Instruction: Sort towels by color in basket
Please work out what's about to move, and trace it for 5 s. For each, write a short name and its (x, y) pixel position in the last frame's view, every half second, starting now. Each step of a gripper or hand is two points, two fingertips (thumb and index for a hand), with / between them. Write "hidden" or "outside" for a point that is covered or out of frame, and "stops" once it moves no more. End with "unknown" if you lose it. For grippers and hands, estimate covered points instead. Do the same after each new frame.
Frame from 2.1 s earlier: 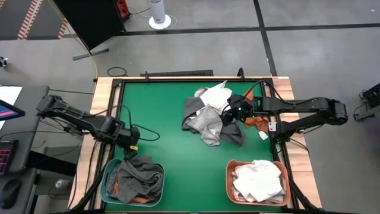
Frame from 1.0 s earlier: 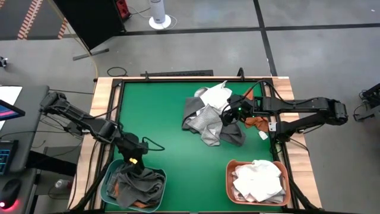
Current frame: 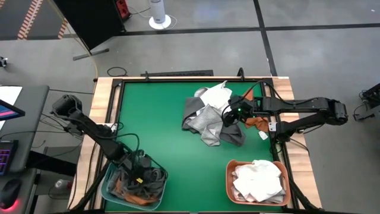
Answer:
robot's left gripper: (144, 172)/(144, 179) (141, 167)/(139, 175) (148, 178)/(144, 186) (153, 181)/(150, 188) (149, 175)/(146, 183) (132, 157)/(132, 165) (130, 171)/(129, 178) (139, 175)/(139, 182) (143, 171)/(142, 179) (147, 160)/(147, 168) (147, 158)/(148, 165)

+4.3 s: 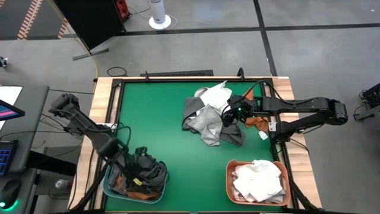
dark gray towel: (145, 177) (144, 178) (143, 179) (143, 181) (144, 183) (145, 183) (147, 182) (143, 184) stops
robot's left gripper: (150, 172)/(148, 180) (147, 155)/(148, 162) (149, 161)/(150, 166) (153, 184)/(153, 184) (156, 185)/(156, 185) (162, 184)/(162, 184) (162, 181)/(161, 183) (160, 186)/(158, 192) (149, 179)/(148, 185) (151, 169)/(150, 175) (158, 154)/(159, 161)

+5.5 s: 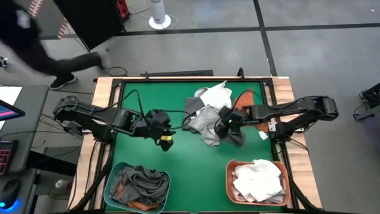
light gray waffle towel: (207, 125) (199, 127) (192, 129) (194, 139) (230, 180) (259, 185) (265, 183) (265, 183) (265, 184) (262, 187) (254, 190)
robot's left gripper: (172, 127)/(175, 132) (168, 108)/(171, 113) (153, 104)/(156, 109) (160, 107)/(162, 114) (155, 104)/(157, 111) (156, 104)/(157, 111) (155, 101)/(157, 108) (155, 97)/(158, 104) stops
robot's right gripper: (215, 128)/(221, 122) (209, 138)/(213, 131) (204, 135)/(204, 134) (192, 125)/(193, 125) (232, 164)/(232, 164) (276, 165)/(276, 165) (282, 161)/(282, 161) (282, 160)/(282, 160) (282, 162)/(283, 161) (268, 173)/(269, 172) (246, 184)/(246, 183)

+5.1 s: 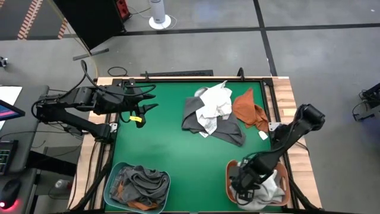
light gray waffle towel: (253, 190) (248, 190) (248, 190) (248, 190) (248, 189) (248, 188) (247, 187) (247, 186) (248, 185) stops
person's hand: outside outside outside outside outside outside outside outside outside (27, 39)/(33, 43) (83, 29)/(88, 33)
robot's right gripper: (243, 185)/(243, 184) (235, 182)/(237, 176) (239, 183)/(242, 173) (245, 205)/(245, 194) (246, 211)/(246, 203) (245, 206)/(245, 204) (247, 181)/(248, 180) (240, 190)/(240, 188) (250, 174)/(255, 164) (241, 158)/(247, 151) (242, 164)/(245, 161)

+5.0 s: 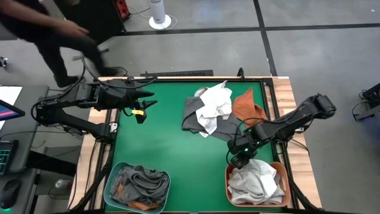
white towel: (214, 108) (214, 108) (214, 108) (214, 108) (214, 108) (214, 108) (214, 108) (214, 109) (210, 104) (225, 124) (286, 182)
person's hand: (83, 29)/(88, 33) (151, 21)/(151, 27) (209, 19)/(206, 24) outside outside outside outside outside outside outside outside
robot's left gripper: (154, 95)/(156, 101) (154, 95)/(156, 101) (154, 95)/(156, 101) (154, 95)/(156, 101) (153, 98)/(155, 104) (147, 107)/(149, 112) (143, 86)/(148, 91) (154, 81)/(158, 86) (147, 95)/(150, 101) (145, 95)/(147, 102) (144, 96)/(146, 102)
robot's right gripper: (242, 164)/(245, 161) (239, 178)/(239, 178) (240, 178)/(242, 174) (239, 169)/(243, 164) (229, 141)/(235, 137) (219, 123)/(225, 121) (221, 105)/(226, 101) (215, 110)/(219, 106) (214, 105)/(214, 105) (227, 121)/(226, 121) (290, 174)/(290, 173)

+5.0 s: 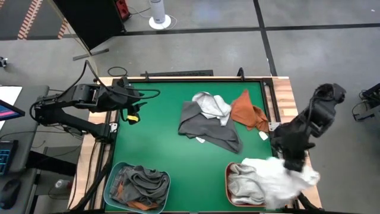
white towel: (286, 182) (281, 187) (256, 187) (256, 187) (255, 187) (255, 187) (251, 185) (251, 184) (249, 183) (247, 182) (245, 181)
robot's right gripper: (290, 174)/(290, 173) (279, 182)/(279, 181) (233, 186)/(233, 185) (229, 195)/(230, 194) (233, 186)/(233, 186) (234, 188)/(238, 185) (251, 184)/(259, 181) (261, 197)/(270, 192) (245, 198)/(253, 193) (255, 190)/(264, 186) (247, 144)/(255, 143)

